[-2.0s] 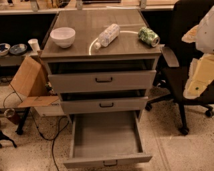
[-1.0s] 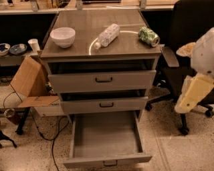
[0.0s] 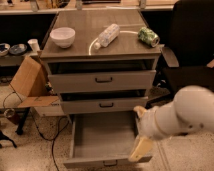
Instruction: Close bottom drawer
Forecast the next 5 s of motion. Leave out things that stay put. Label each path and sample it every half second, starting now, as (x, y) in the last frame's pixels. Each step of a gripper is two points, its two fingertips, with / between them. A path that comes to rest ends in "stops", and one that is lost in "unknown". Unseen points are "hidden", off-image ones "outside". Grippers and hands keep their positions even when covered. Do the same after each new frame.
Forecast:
robot gripper: (134, 109)/(131, 160) (124, 120)/(119, 167) (121, 123)/(115, 169) (119, 125)/(113, 168) (113, 133)/(107, 167) (109, 142)/(104, 165) (109, 155)/(107, 161) (115, 157)/(113, 162) (116, 160)/(115, 164) (118, 162)/(116, 166) (120, 162)/(118, 167)

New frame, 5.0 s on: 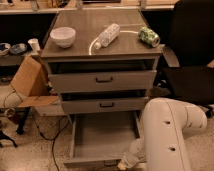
gray drawer with black handle: (107, 139) (107, 138) (107, 137) (106, 135) (107, 131) (107, 127) (107, 120) (106, 116) stops
robot gripper: (120, 162)/(118, 167) (120, 161)/(119, 166) (119, 159)/(119, 164) (118, 155)/(118, 161) (115, 151)/(114, 160) (112, 147)/(110, 159) (105, 138)/(106, 153) (104, 134)/(105, 148) (104, 134)/(106, 147) (104, 134)/(106, 146) (101, 135)/(102, 146)

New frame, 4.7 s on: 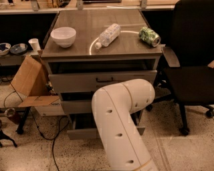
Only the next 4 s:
gray drawer with black handle: (106, 116) (106, 116) (106, 116) (106, 116) (106, 117) (106, 117) (106, 115) (106, 112) (105, 108)
robot gripper: (104, 134)/(106, 146) (100, 136)/(100, 145) (96, 137)/(94, 144) (91, 138)/(89, 144) (86, 138)/(84, 143) (83, 136)/(81, 141) (83, 133)/(80, 142) (84, 129)/(78, 144) (86, 124)/(77, 144)

